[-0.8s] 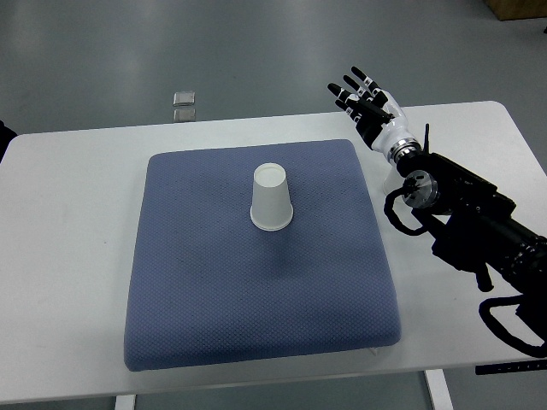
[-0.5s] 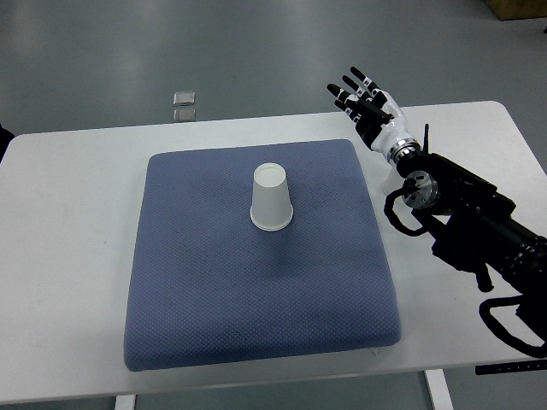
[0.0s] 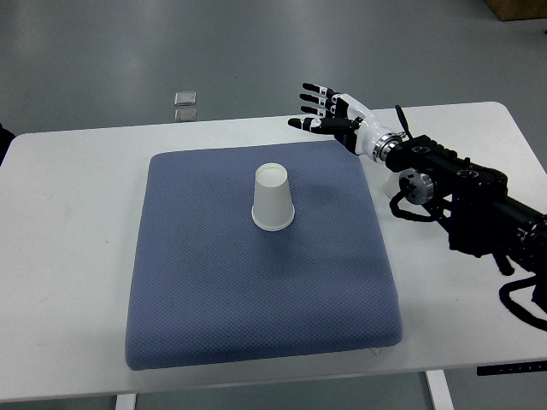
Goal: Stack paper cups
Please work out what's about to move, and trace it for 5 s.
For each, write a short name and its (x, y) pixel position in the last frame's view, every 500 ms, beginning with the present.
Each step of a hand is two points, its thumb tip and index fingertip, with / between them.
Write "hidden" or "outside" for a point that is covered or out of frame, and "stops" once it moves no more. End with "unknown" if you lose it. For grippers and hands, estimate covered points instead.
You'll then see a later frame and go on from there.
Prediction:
white paper cup: (406, 175) (406, 175) (406, 175) (406, 175) (406, 175) (406, 175) (406, 175) (412, 177) (419, 93) (407, 18) (321, 57)
black and white robot hand: (308, 127)/(290, 122) (392, 110)/(348, 77) (399, 97)/(350, 65) (414, 135)/(369, 106) (415, 165)/(380, 134) (416, 180)/(386, 147) (417, 184)/(388, 151) (416, 180)/(397, 161) (421, 91)/(404, 77) outside (278, 87)/(250, 77)

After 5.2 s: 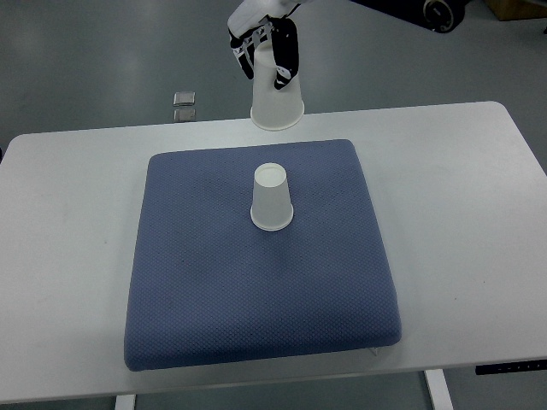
white paper cup: (276, 89) (263, 120) (262, 137) (268, 149) (272, 150) (277, 155) (278, 160) (278, 163) (277, 175) (275, 186) (274, 195)
black and white robot hand: (278, 87)/(250, 77) (265, 119)/(238, 109) (264, 134)/(238, 124) (269, 146)/(244, 137) (274, 148)/(250, 139) (278, 153)/(256, 143) (281, 159)/(258, 148) (281, 162)/(259, 150) (267, 154)/(235, 130) (252, 145)/(210, 109) (236, 133)/(188, 87)

